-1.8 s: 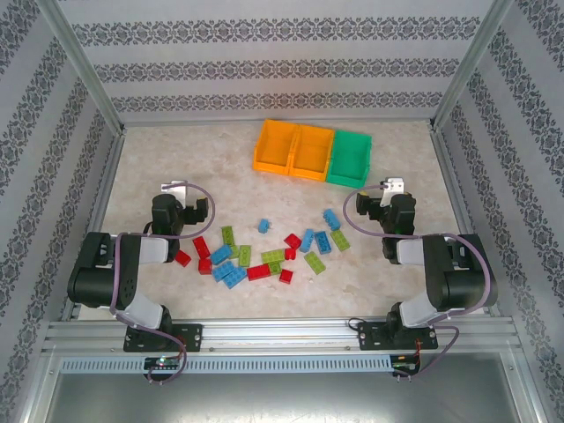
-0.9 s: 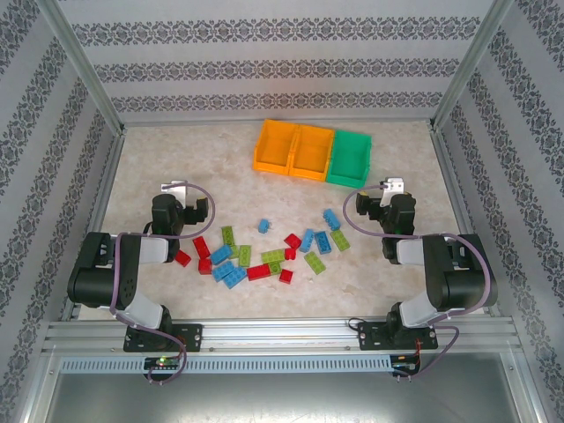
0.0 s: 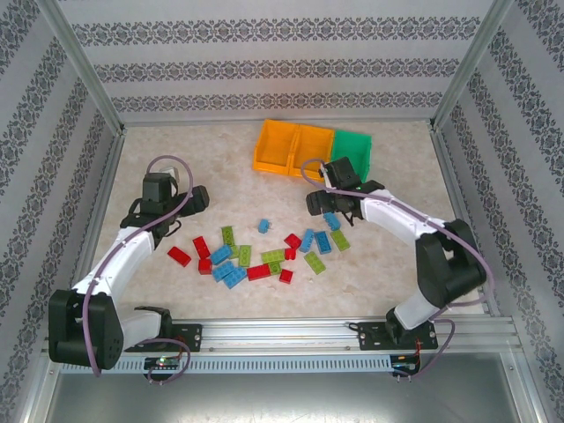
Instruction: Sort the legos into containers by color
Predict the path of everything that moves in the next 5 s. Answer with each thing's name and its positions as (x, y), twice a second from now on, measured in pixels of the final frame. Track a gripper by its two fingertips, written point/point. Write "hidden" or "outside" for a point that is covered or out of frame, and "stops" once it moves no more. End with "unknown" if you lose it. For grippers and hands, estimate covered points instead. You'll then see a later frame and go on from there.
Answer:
orange bin: (275, 146) (275, 146) (275, 146) (275, 146) (275, 146) (270, 149) (264, 153) (257, 161) (250, 170) (244, 177) (244, 177)
orange bin: (312, 152) (312, 152) (312, 152) (312, 153) (312, 153) (307, 155) (301, 157) (295, 162) (288, 169) (283, 174) (283, 174)
green bin: (349, 159) (349, 159) (349, 159) (349, 159) (349, 159) (345, 160) (340, 161) (334, 164) (327, 169) (322, 173) (322, 173)
long blue brick: (331, 219) (331, 219) (334, 220) (338, 197) (342, 168) (339, 164) (333, 166) hidden hidden hidden (316, 178)
robot's left gripper: (172, 201)/(202, 194) (179, 204)/(208, 197) (181, 204)/(209, 197) (185, 205)/(213, 198) (213, 203)/(241, 206) (241, 217)/(267, 229) (251, 219)/(274, 230) (251, 221)/(273, 231) (252, 225)/(270, 233) (253, 227)/(269, 233) (265, 225)/(270, 227)
robot's right gripper: (315, 203)/(340, 198) (322, 218)/(342, 214) (329, 220)/(338, 218) (345, 188)/(351, 189) (341, 160)/(347, 162) (337, 159)/(349, 163) (333, 164)/(349, 168) (320, 170)/(336, 171) (313, 177)/(331, 178) (316, 183)/(321, 184) (326, 184)/(333, 186)

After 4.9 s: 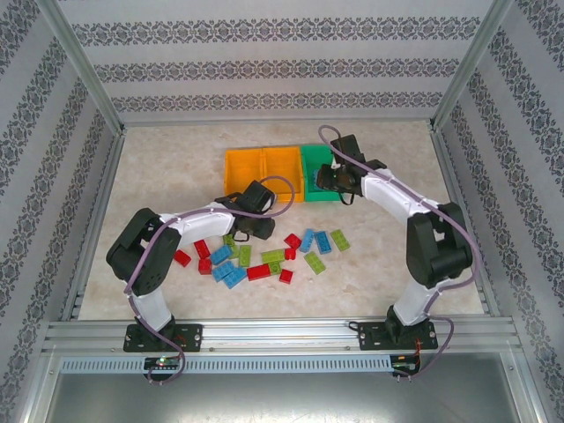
long blue brick: (323, 242) (323, 242) (323, 242) hidden hidden hidden hidden (327, 178) (328, 176) stops
robot's left gripper: (261, 226)/(268, 229) (293, 198)/(297, 200) (325, 171)/(328, 172) (319, 173)/(333, 175) (314, 178)/(331, 180) (300, 175)/(321, 177) (253, 189)/(278, 190) (219, 203)/(250, 202) (212, 223)/(241, 221) (226, 228)/(252, 232) (287, 222)/(308, 232)
robot's right gripper: (322, 181)/(328, 182) (340, 209)/(349, 212) (327, 233)/(341, 234) (319, 247)/(336, 247) (314, 246)/(329, 245) (319, 245)/(328, 244) (326, 204)/(335, 205) (323, 172)/(332, 174) (318, 172)/(334, 175) (315, 178)/(336, 182) (336, 188)/(360, 197)

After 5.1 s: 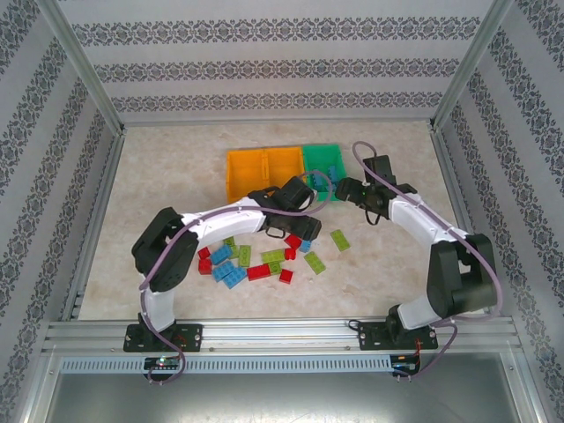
long blue brick: (307, 241) (307, 241) (307, 241) (307, 241) (308, 240) (308, 239) hidden hidden (324, 172) stops
robot's left gripper: (293, 221)/(313, 230) (303, 227)/(319, 236) (304, 232)/(317, 241) (306, 233)/(317, 241) (307, 236)/(315, 243) (309, 230)/(315, 234) (316, 183)/(323, 186) (320, 160)/(326, 160) (320, 156)/(335, 155) (309, 160)/(334, 155) (289, 156)/(314, 149)
robot's right gripper: (342, 191)/(367, 201) (362, 205)/(387, 218) (365, 209)/(391, 222) (369, 209)/(394, 223) (372, 209)/(398, 224) (372, 212)/(397, 227) (365, 213)/(387, 227) (343, 227)/(366, 235) (329, 242)/(354, 243) (330, 243)/(348, 241) (332, 242)/(341, 241)

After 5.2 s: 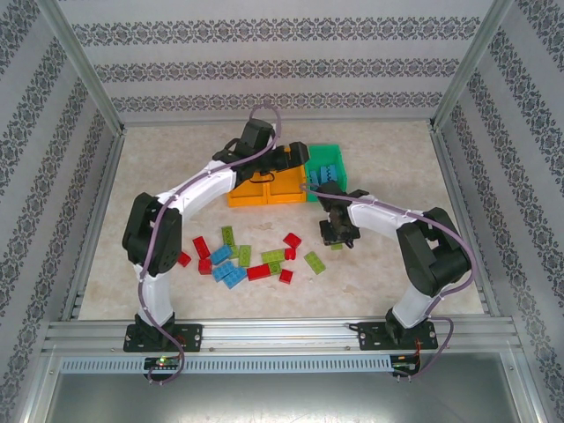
long green brick: (336, 240) hidden hidden (285, 184) stops
long green brick: (228, 236) (228, 236) (228, 236) (228, 236) (228, 236) (228, 236) (228, 236) (230, 235) (234, 231) (263, 208) (286, 177)
robot's left gripper: (280, 163)/(305, 155) (254, 174)/(279, 166) (226, 195)/(255, 190) (217, 217)/(246, 213) (214, 226)/(241, 222) (216, 231)/(239, 227) (218, 235)/(237, 232) (222, 235)/(232, 233) (227, 229)/(235, 228) (253, 213)/(262, 212) (285, 167)/(293, 166)
robot's right gripper: (331, 241)/(339, 240) (296, 199)/(303, 199) (283, 176)/(292, 178) (280, 175)/(294, 177) (275, 169)/(295, 173) (279, 173)/(300, 177) (291, 175)/(312, 180) (302, 181)/(323, 186) (320, 191)/(343, 197) (327, 205)/(349, 212) (313, 234)/(336, 234)

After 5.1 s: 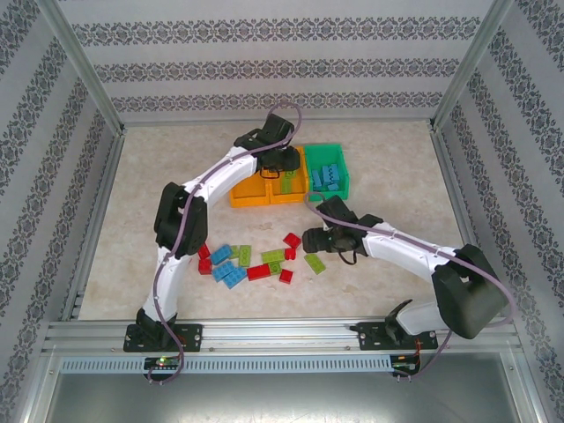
long green brick: (290, 171) (291, 177) (297, 182) (297, 182) (297, 182) hidden (300, 181) hidden hidden hidden (300, 181)
long green brick: (315, 263) (315, 263) (314, 263) (314, 263) hidden (288, 189) (281, 186) stops
robot's left gripper: (286, 164)/(294, 163) (278, 167)/(296, 167) (272, 168)/(300, 166) (263, 169)/(292, 167) (246, 182)/(276, 182) (230, 202)/(260, 204) (221, 222)/(250, 228) (212, 229)/(242, 236) (208, 227)/(239, 231) stops
robot's right gripper: (309, 243)/(332, 242) (305, 266)/(327, 260) (308, 267)/(323, 261) (309, 263)/(317, 260) (294, 215)/(301, 214) (283, 180)/(290, 181) (279, 176)/(294, 181) (269, 181)/(291, 184) (280, 211)/(302, 210) (284, 241)/(305, 232) (285, 245)/(302, 235)

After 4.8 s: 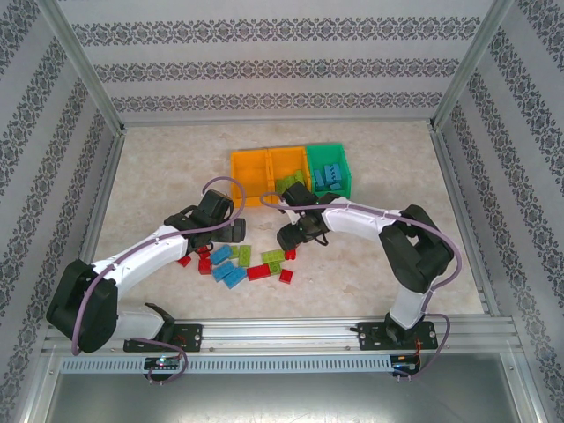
small red brick: hidden hidden (289, 230) (253, 184) (249, 184) (255, 189) stops
long red brick: (201, 247) (201, 247) (201, 247) (201, 247) (201, 247) (201, 247) (203, 247) (204, 248) (209, 241) (226, 191) (241, 186)
robot's left gripper: (206, 226)/(237, 228) (206, 225)/(237, 227) (203, 225)/(234, 226) (195, 227)/(226, 225) (184, 239)/(215, 232) (185, 246)/(215, 236) (189, 250)/(217, 240) (199, 247)/(214, 242) (205, 241)/(213, 238) (221, 190)/(230, 187) (237, 179)/(246, 176)
robot's right gripper: (286, 244)/(305, 234) (285, 244)/(297, 236) (286, 228)/(294, 225) (250, 181)/(257, 181) (241, 177)/(254, 179) (240, 176)/(255, 178) (247, 169)/(265, 171) (280, 184)/(299, 188) (296, 193)/(316, 196) (293, 237)/(314, 235) (290, 255)/(310, 251)

